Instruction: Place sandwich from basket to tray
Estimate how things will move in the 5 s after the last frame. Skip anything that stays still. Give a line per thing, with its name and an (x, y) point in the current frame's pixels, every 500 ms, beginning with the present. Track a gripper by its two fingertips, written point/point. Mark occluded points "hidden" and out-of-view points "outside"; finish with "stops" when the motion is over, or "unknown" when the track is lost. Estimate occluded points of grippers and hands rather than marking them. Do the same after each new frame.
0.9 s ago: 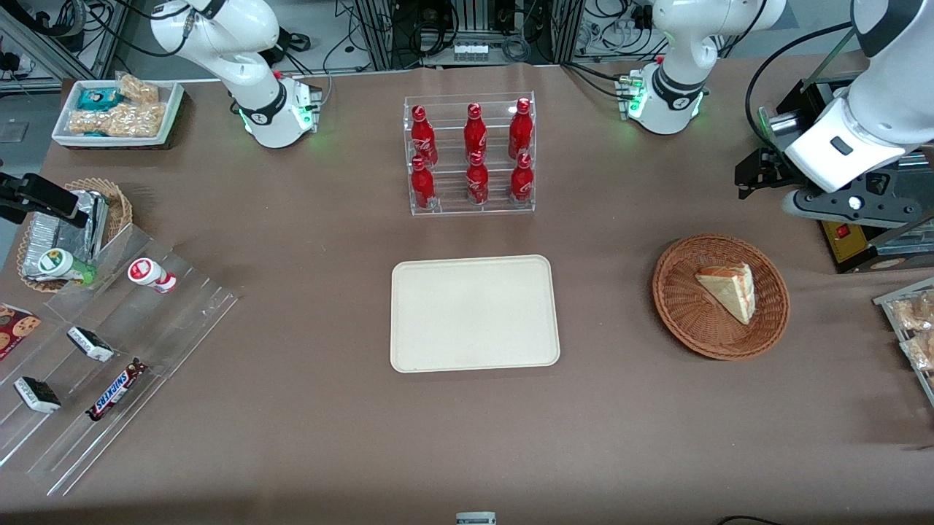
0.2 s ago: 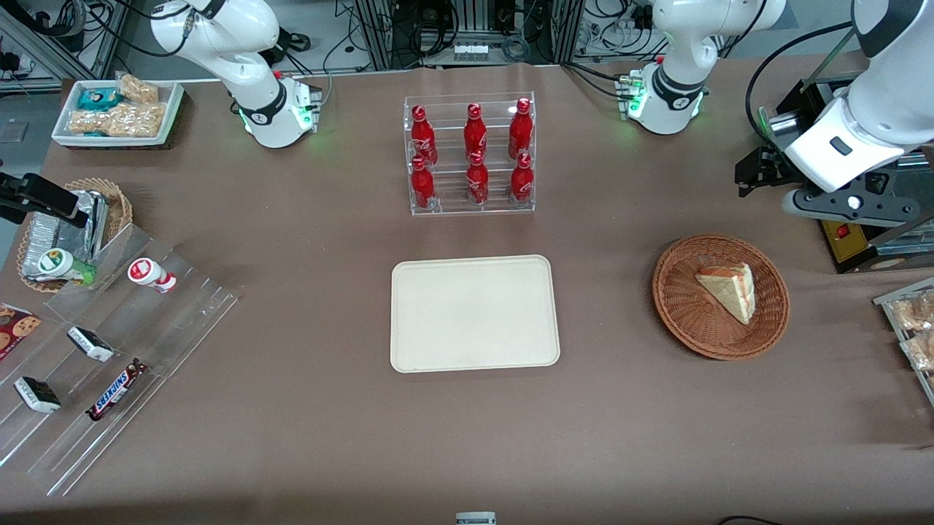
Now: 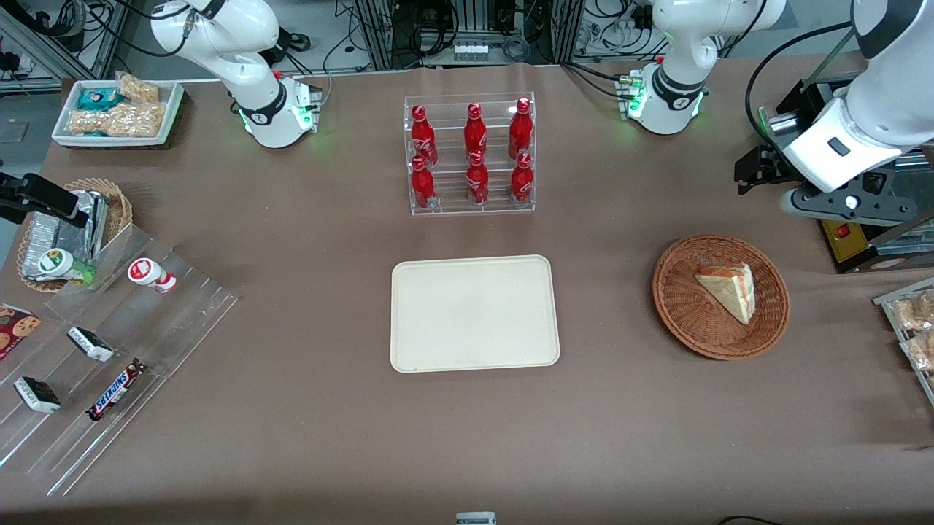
triangular sandwich: (730, 290) (730, 290) (730, 290) (730, 290) (730, 290) (730, 290) (730, 290) (723, 285) (632, 283) (533, 308) (497, 309)
gripper: (743, 189)/(806, 196) (777, 196)/(837, 196) (812, 234)/(863, 227) (778, 270)/(820, 254) (742, 272)/(774, 251) (735, 282)/(762, 259) (724, 293)/(744, 271) (725, 278)/(733, 270) (637, 271)/(643, 269) (534, 290)/(541, 290) (474, 285)/(481, 284)

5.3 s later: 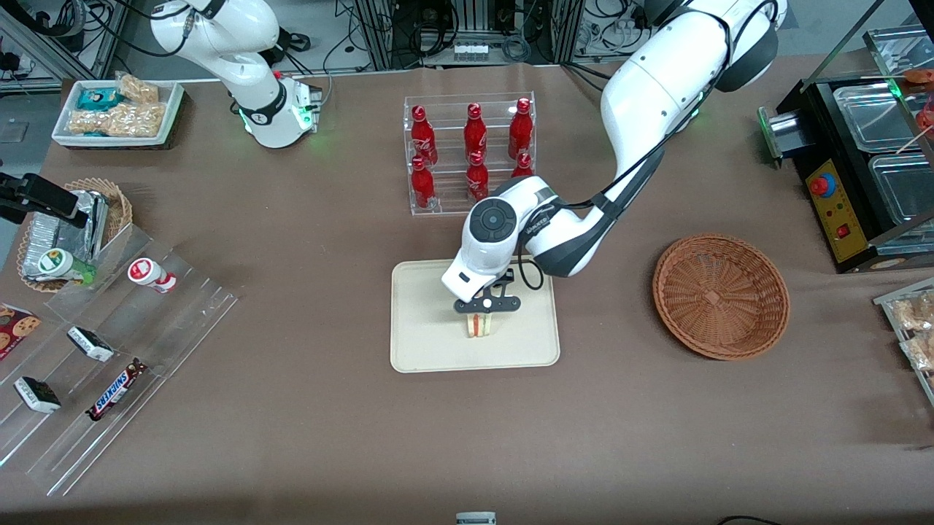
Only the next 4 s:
gripper: (476, 290)/(482, 289) (468, 295)/(484, 293) (473, 265)/(519, 259) (548, 292)/(593, 277) (611, 288)/(659, 274) (692, 256)/(744, 249) (764, 218)/(825, 223) stops

